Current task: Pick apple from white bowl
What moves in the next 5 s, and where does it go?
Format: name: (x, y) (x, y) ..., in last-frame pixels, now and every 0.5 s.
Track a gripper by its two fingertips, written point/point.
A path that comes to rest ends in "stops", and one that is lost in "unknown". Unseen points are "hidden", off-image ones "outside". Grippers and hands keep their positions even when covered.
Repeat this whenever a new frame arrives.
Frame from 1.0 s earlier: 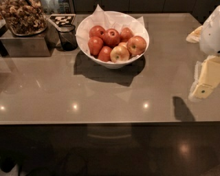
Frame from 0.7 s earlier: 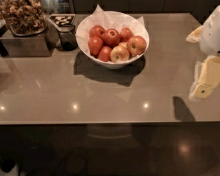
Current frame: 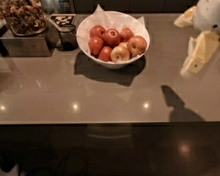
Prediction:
robot gripper with yellow fingers: (184, 75)/(176, 23) (173, 57)/(165, 15) (172, 46)/(169, 3) (162, 45)/(165, 10) (155, 42)/(159, 16) (150, 41)/(153, 22) (142, 44)/(145, 25) (135, 46)/(138, 28) (131, 49)/(134, 33) (130, 51)/(133, 36) (130, 51)/(133, 37)

